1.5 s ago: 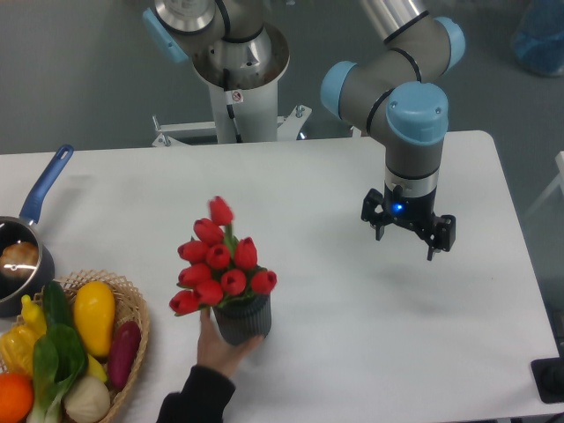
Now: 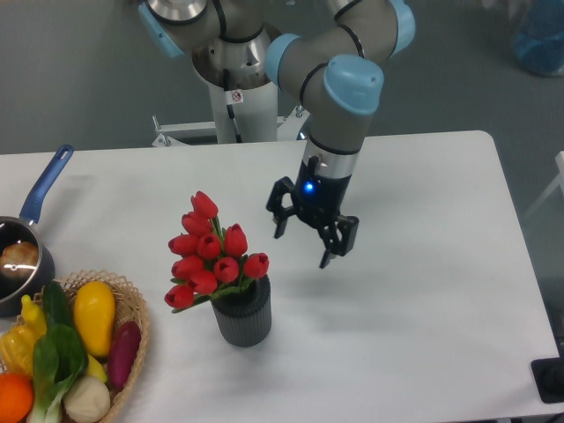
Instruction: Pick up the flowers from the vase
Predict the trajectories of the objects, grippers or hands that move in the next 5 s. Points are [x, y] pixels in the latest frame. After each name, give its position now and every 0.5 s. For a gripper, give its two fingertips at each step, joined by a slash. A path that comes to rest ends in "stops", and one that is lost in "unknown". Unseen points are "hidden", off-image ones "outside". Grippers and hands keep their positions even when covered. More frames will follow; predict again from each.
red tulip bouquet: [218, 264] [218, 264] [217, 267] [216, 272] [217, 278] [218, 284] [222, 267] [250, 231] [292, 189] [375, 190] [443, 227]
gripper: [322, 262]/[280, 235] [287, 265]/[246, 233] [267, 273]/[228, 238] [266, 301]/[229, 263] [235, 297]/[218, 278] [234, 287]/[234, 287] [234, 268]/[234, 268] [250, 245]/[250, 245] [281, 200]/[281, 200] [360, 178]/[358, 177] [443, 237]/[442, 237]

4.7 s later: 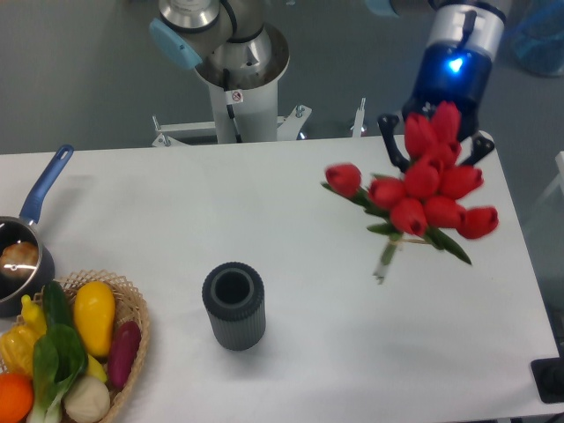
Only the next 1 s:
red tulip bouquet: [416, 196] [453, 237] [468, 250]
gripper: [408, 200]/[407, 199] [457, 243]/[455, 243] [474, 240]/[474, 240]

